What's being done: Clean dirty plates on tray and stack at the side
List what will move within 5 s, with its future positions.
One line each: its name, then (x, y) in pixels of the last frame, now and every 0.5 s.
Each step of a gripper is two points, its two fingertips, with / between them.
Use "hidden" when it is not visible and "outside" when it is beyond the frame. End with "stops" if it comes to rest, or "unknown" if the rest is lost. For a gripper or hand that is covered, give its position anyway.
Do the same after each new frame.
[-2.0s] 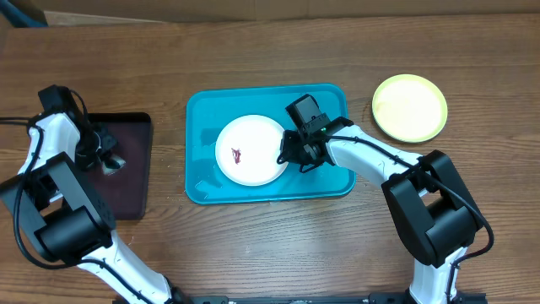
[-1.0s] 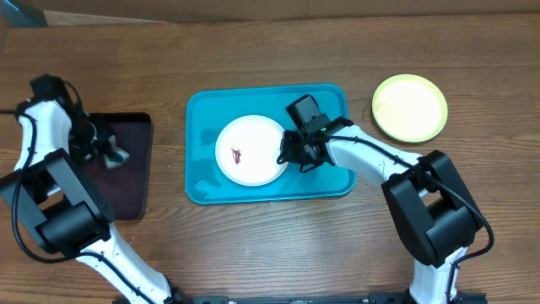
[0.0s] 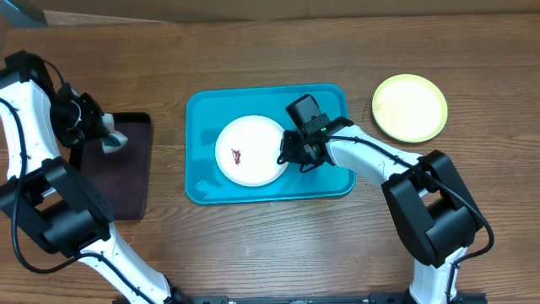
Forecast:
green sponge: (112, 136) (102, 139) (116, 125) (105, 119) (95, 108) stops
robot's left gripper: (108, 134)/(108, 133) (97, 139)/(97, 139) (114, 125)/(114, 124) (103, 120)/(103, 119) (95, 109)/(95, 109) stops

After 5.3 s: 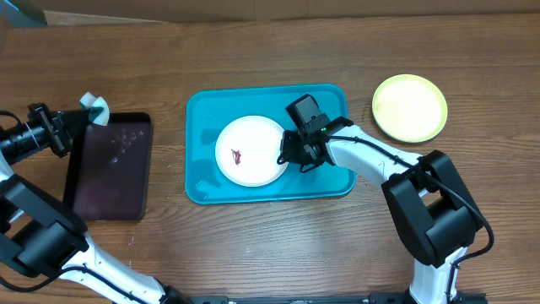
green sponge: (95, 109) (100, 121) (104, 133) (105, 116) (109, 129) (117, 143) (150, 125) (193, 121) (252, 138) (255, 154) (248, 157)
robot's left gripper: (95, 110)/(95, 110) (95, 110)/(95, 110) (100, 137)/(100, 136) (103, 132)/(103, 131) (103, 132)/(103, 131) (108, 129)/(108, 129) (121, 112)/(121, 111) (221, 119)/(221, 119) (249, 132)/(250, 132) (256, 147)/(256, 147) (243, 154)/(243, 154)

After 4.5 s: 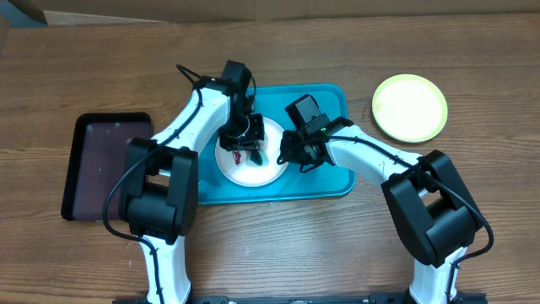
green sponge: (255, 154) (248, 157) (224, 161) (235, 155) (251, 150) (233, 162) (197, 150) (148, 154) (105, 160) stops
robot's left gripper: (256, 147)/(256, 147) (243, 154)/(243, 154) (209, 160)/(209, 160) (235, 149)/(235, 149) (251, 143)/(251, 143) (223, 161)/(223, 161) (189, 143)/(189, 143) (142, 149)/(143, 149) (101, 159)/(101, 159) (105, 162)/(106, 160) (100, 160)/(103, 156)

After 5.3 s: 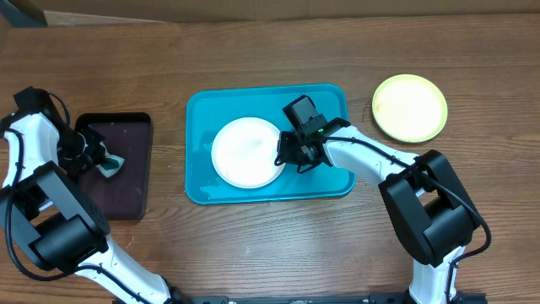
white plate: (248, 153) (248, 153) (257, 153) (266, 153) (280, 136) (257, 114) (245, 100) (257, 88) (270, 76) (317, 81) (372, 90)
robot's left gripper: (102, 162)/(105, 158) (106, 176)/(116, 161) (75, 158)/(98, 126) stops
robot's right gripper: (288, 155)/(288, 155) (288, 155)/(288, 155) (288, 155)/(288, 155) (296, 153)/(296, 153) (328, 119)/(328, 119) (284, 106)/(285, 106) (263, 95)/(263, 95) (273, 97)/(274, 97) (301, 88)/(301, 88) (425, 87)/(425, 87) (455, 106)/(455, 106)

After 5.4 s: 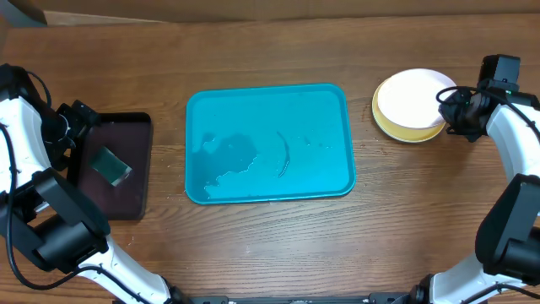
white plate: (417, 98) (409, 107) stops
robot's right gripper: (449, 117)/(450, 118) (422, 111)/(436, 125) (424, 122)/(453, 144) (386, 195)/(430, 216) (383, 194)/(426, 216) (371, 169)/(407, 178) (367, 187)/(403, 174) (367, 183)/(403, 164) (389, 172)/(430, 162) (413, 167)/(454, 173) (413, 168)/(460, 172)

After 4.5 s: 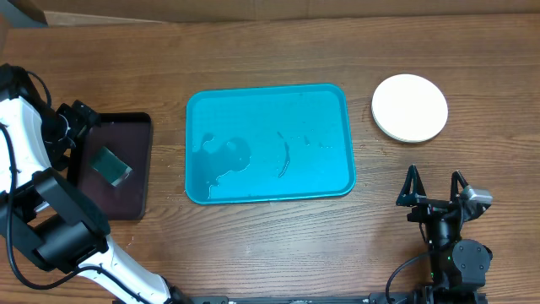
robot's left gripper: (75, 160)/(99, 126) (75, 160)/(99, 126) (75, 160)/(99, 126) (75, 160)/(99, 126) (75, 160)/(100, 126) (91, 175)/(121, 145) (132, 143)/(170, 126) (129, 161)/(172, 151) (134, 174)/(179, 167) (134, 177)/(178, 170) (134, 183)/(178, 176)

